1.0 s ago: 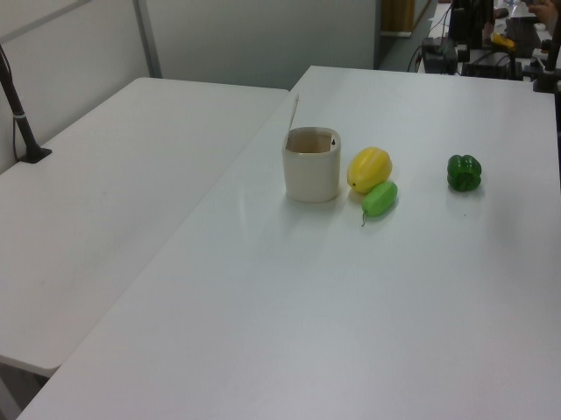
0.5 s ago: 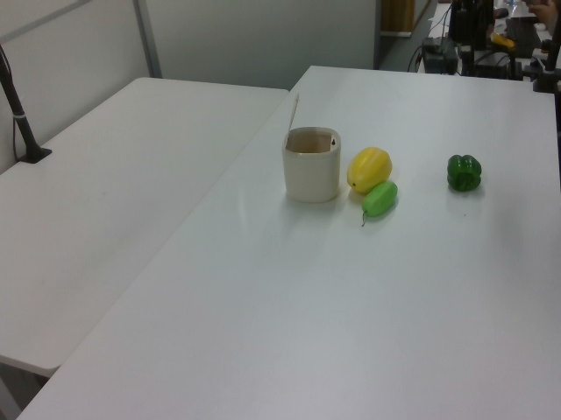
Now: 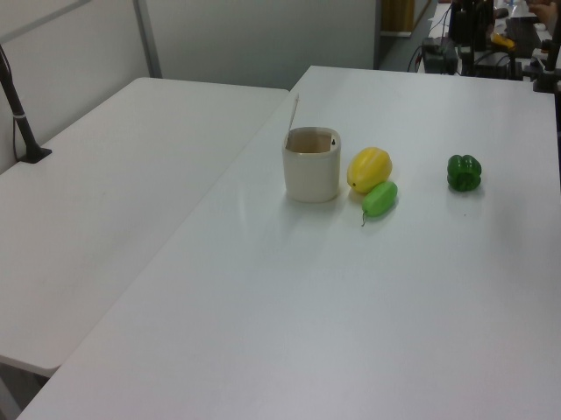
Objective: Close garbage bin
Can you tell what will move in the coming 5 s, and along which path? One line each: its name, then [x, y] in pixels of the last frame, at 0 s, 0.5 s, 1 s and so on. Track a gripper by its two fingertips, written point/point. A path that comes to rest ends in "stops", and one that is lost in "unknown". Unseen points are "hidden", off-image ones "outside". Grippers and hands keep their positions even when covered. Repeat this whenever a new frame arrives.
white garbage bin lid: [292, 119] [292, 119] [292, 119] [292, 119] [292, 119] [292, 119] [292, 119] [292, 119] [293, 119] [305, 128] [311, 138]
gripper: [481, 52]/[468, 65] [480, 53]/[467, 66] [464, 54]/[451, 67] [435, 61]/[431, 64] [406, 70]/[406, 70] [365, 66]/[365, 66] [304, 70]/[304, 70] [288, 84]/[288, 84] [288, 98]/[288, 98] [304, 122]/[304, 122] [319, 137]/[319, 137]

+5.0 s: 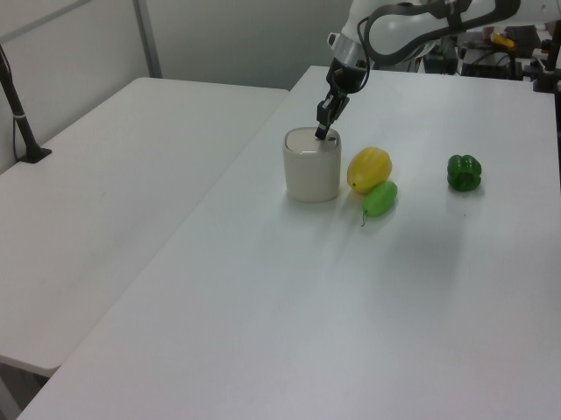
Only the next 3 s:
gripper: [320, 137]/[319, 137] [320, 138]/[320, 138] [325, 122]/[325, 122] [397, 100]/[393, 102] [440, 77]/[428, 87] [468, 65]/[456, 78] [469, 62]/[456, 75]

